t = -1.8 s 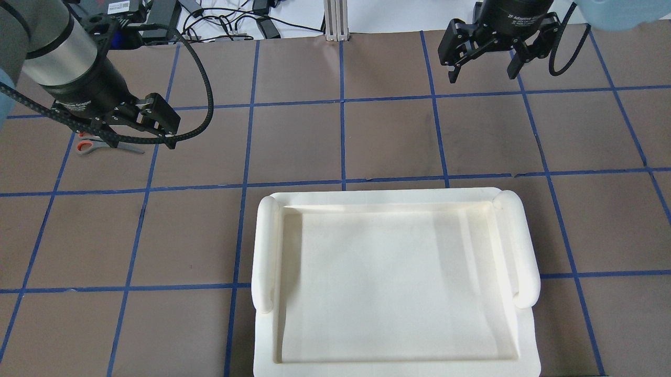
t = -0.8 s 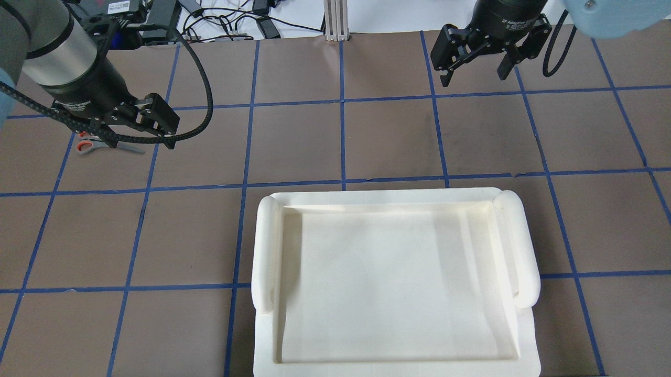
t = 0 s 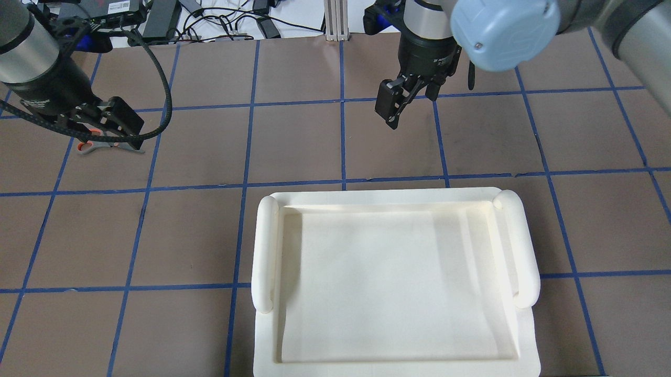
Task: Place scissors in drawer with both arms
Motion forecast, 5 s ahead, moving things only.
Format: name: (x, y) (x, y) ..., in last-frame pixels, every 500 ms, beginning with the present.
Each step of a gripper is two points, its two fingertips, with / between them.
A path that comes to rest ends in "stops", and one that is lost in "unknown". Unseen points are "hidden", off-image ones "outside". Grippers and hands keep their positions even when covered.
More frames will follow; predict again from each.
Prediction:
orange-handled scissors: (107, 145) (107, 145) (107, 145) (107, 145) (107, 145) (107, 145) (107, 145) (107, 145) (107, 143) (105, 138) (101, 130)
robot's left gripper: (74, 136)/(118, 146) (60, 127)/(88, 149) (75, 122)/(89, 151) (86, 123)/(88, 154) (101, 121)/(95, 152) (106, 121)/(98, 148) (116, 122)/(109, 149) (120, 124)/(112, 149) (117, 127)/(110, 148) (115, 132)/(112, 142) (111, 126)/(108, 135)
robot's right gripper: (382, 135)/(416, 109) (368, 156)/(393, 129) (379, 177)/(393, 146) (385, 194)/(388, 162) (375, 194)/(376, 162) (375, 198)/(376, 166) (376, 202)/(376, 172) (380, 207)/(379, 177) stops

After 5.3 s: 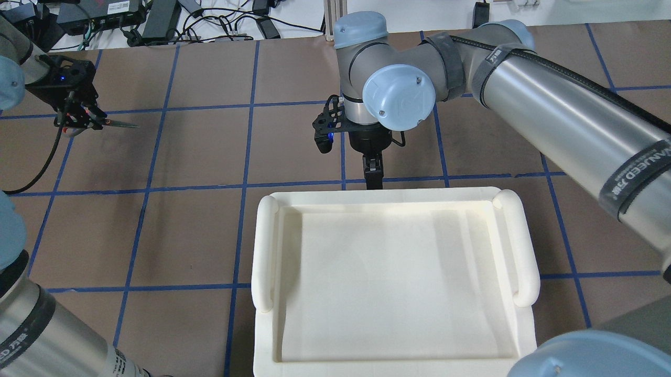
orange-handled scissors: (96, 124) (92, 120) (95, 121) (95, 123) (95, 124) (95, 124) (96, 124) (98, 124) (122, 120) (190, 110) (254, 111)
wooden drawer with white handle: hidden hidden (372, 220) (371, 200) (371, 184) (372, 178) stops
robot's left gripper: (105, 118)/(101, 128) (101, 115)/(97, 125) (104, 116)/(100, 127) (105, 117)/(101, 128) (105, 118)/(100, 128) (105, 118)/(101, 129) (106, 119)/(102, 129) (107, 119)/(103, 129) (133, 110)/(129, 120) (195, 102)/(191, 113) (261, 105)/(258, 117)
robot's right gripper: (377, 204)/(376, 175) (373, 196)/(372, 165) (373, 182)/(372, 152) (372, 161)/(372, 130) (372, 145)/(373, 114) (372, 133)/(373, 102) (369, 130)/(371, 99) (378, 101)/(386, 67) (459, 91)/(476, 59) (491, 102)/(528, 76) (505, 111)/(556, 91)

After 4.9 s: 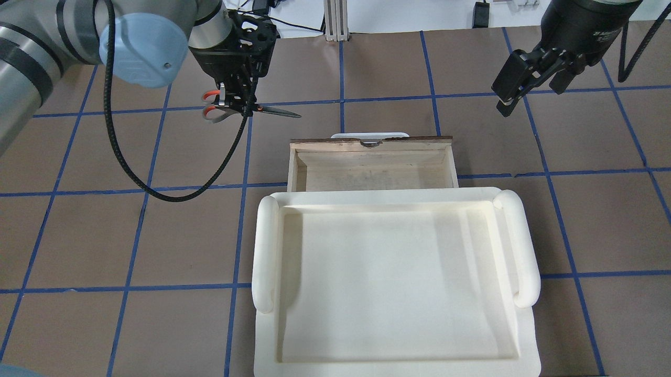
orange-handled scissors: (246, 109) (292, 125) (322, 150) (334, 166) (339, 176) (337, 184) stops
robot's left gripper: (253, 103)/(249, 115) (301, 119)/(299, 131) (327, 145)/(324, 157) (342, 163)/(339, 175) (344, 170)/(341, 182) (346, 165)/(341, 184) (343, 143)/(341, 182) (306, 109)/(334, 140) (225, 80)/(269, 89) (161, 89)/(210, 89) (133, 109)/(184, 104)
robot's right gripper: (503, 110)/(552, 90) (501, 108)/(558, 97) (491, 107)/(550, 101) stops

